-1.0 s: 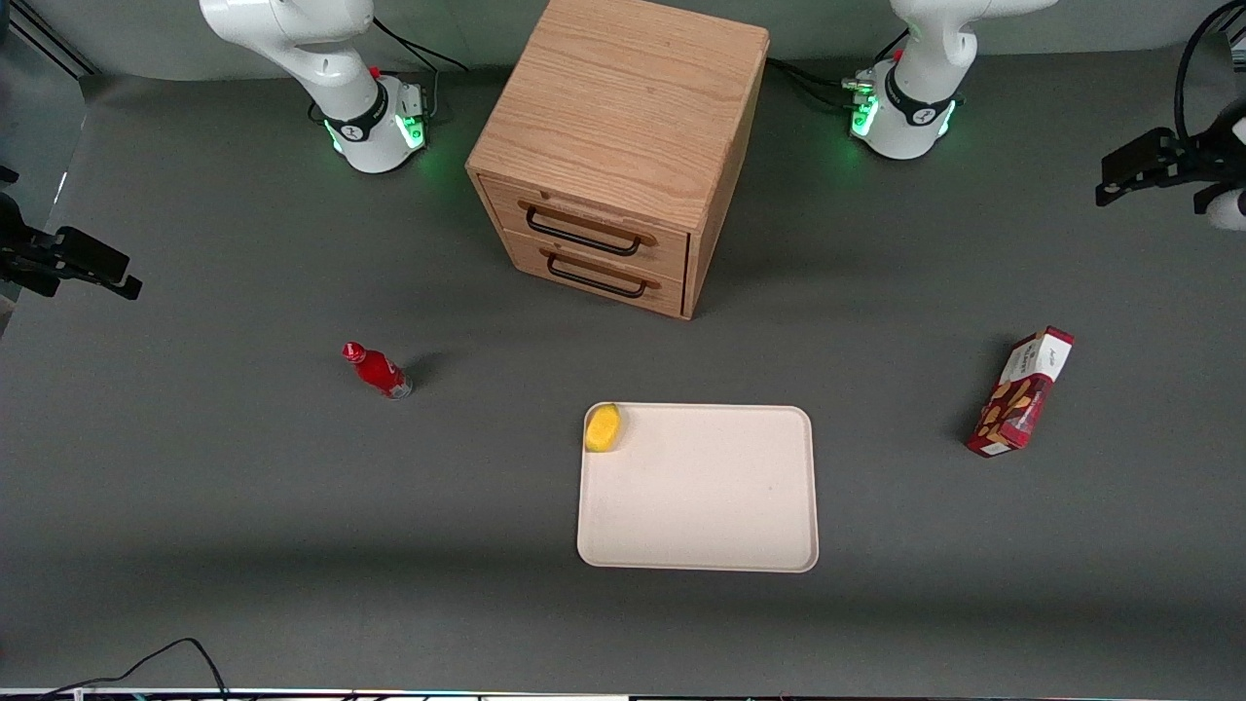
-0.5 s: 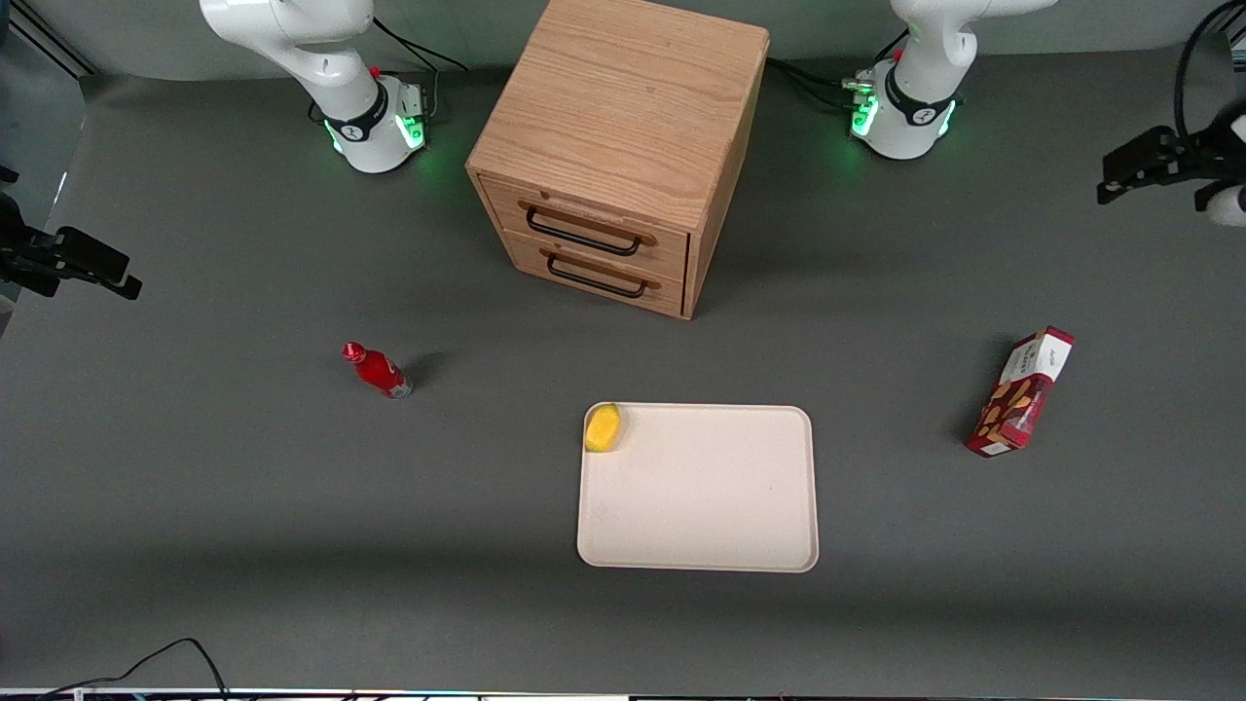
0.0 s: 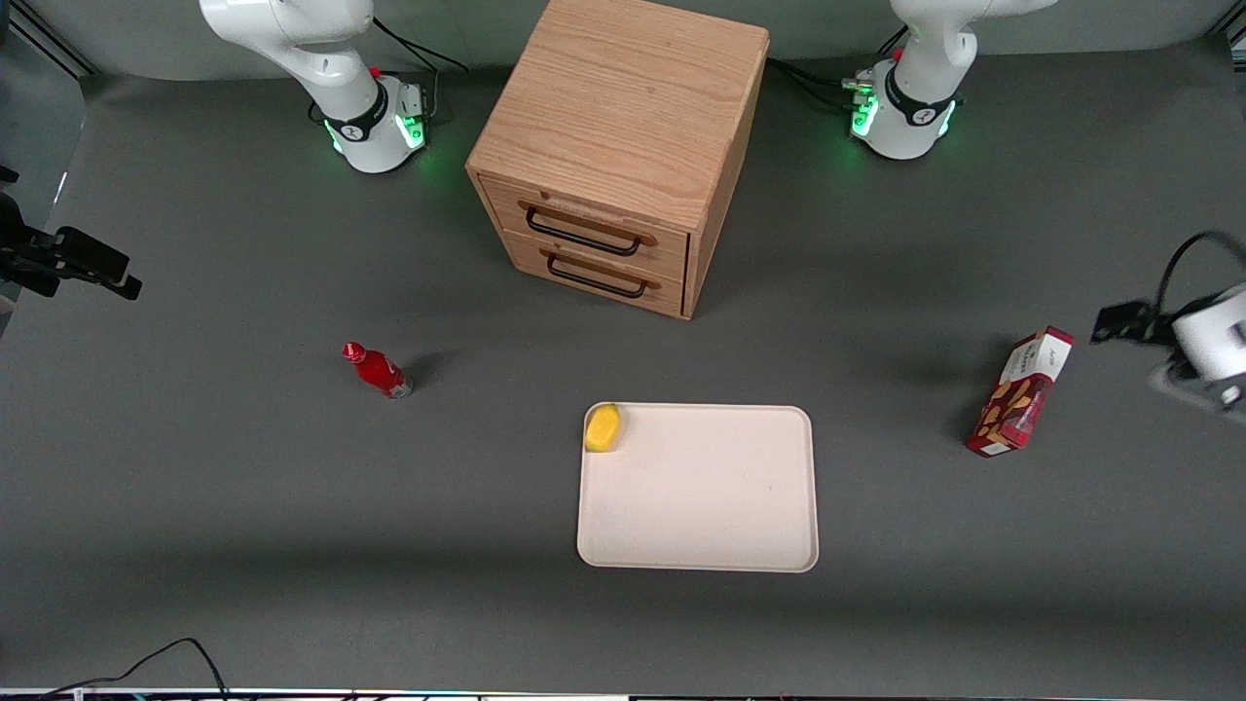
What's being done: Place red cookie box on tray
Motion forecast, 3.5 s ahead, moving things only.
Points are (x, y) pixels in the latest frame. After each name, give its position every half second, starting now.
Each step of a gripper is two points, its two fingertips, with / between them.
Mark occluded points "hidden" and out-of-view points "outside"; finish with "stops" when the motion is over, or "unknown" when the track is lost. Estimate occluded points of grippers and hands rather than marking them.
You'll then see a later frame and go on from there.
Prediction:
red cookie box: (1020, 391) (1020, 391) (1022, 394) (1046, 357) (916, 346) (806, 434) (792, 450) (792, 450)
right gripper: (1096, 325)/(1092, 341) (1020, 376)/(1010, 397) (1021, 377)/(1017, 396) (1055, 349)/(1057, 368) (910, 336)/(912, 353) (788, 427)/(790, 443) (817, 421)/(820, 437) (882, 386)/(886, 403)

